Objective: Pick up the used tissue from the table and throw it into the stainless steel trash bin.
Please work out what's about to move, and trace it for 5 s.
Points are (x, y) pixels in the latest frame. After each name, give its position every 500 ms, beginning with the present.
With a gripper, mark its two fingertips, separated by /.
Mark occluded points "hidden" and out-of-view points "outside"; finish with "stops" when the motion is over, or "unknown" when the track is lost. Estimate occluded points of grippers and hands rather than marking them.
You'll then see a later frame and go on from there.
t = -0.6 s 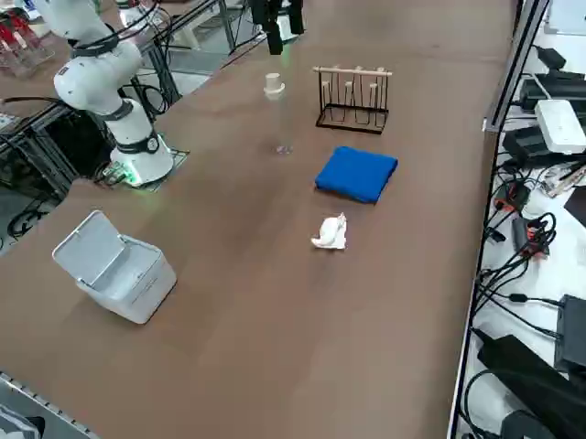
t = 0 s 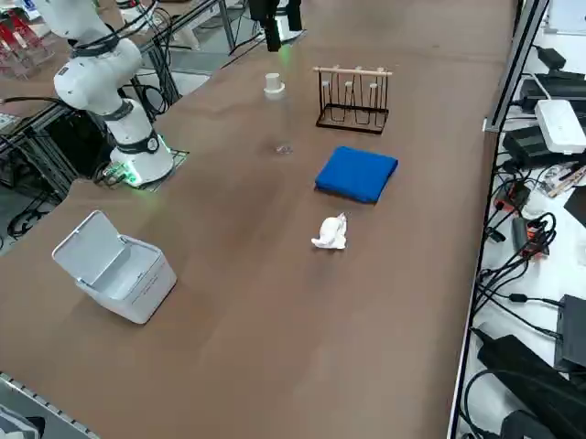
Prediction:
crumpled white tissue: (331, 233) (331, 233) (331, 233) (331, 233) (330, 233) (329, 233) (329, 232) (324, 235) (294, 237) (239, 237) (211, 237)
gripper: (274, 50)/(296, 31) (284, 85)/(303, 65) (311, 150)/(319, 125) (324, 195)/(319, 168) (339, 217)/(325, 191) (345, 230)/(325, 208) (349, 239)/(327, 219) (342, 239)/(332, 229) (329, 237)/(326, 234) (279, 230)/(277, 227) (188, 253)/(187, 249)

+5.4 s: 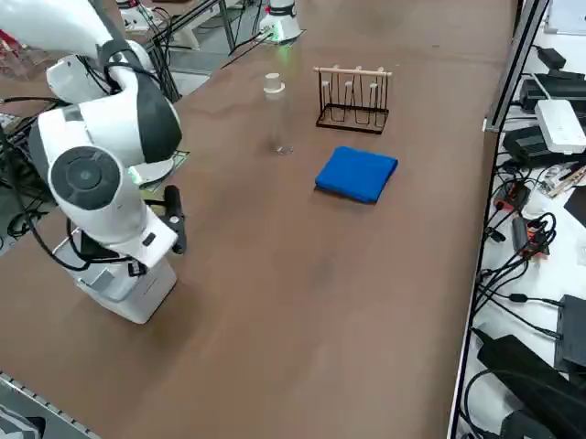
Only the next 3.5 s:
gripper: (144, 256)/(144, 251) (129, 251)/(128, 242) (126, 262)/(122, 232) (137, 256)/(130, 216) (209, 209)/(194, 172) (277, 143)/(265, 111) (305, 78)/(306, 54) (304, 41)/(316, 23)

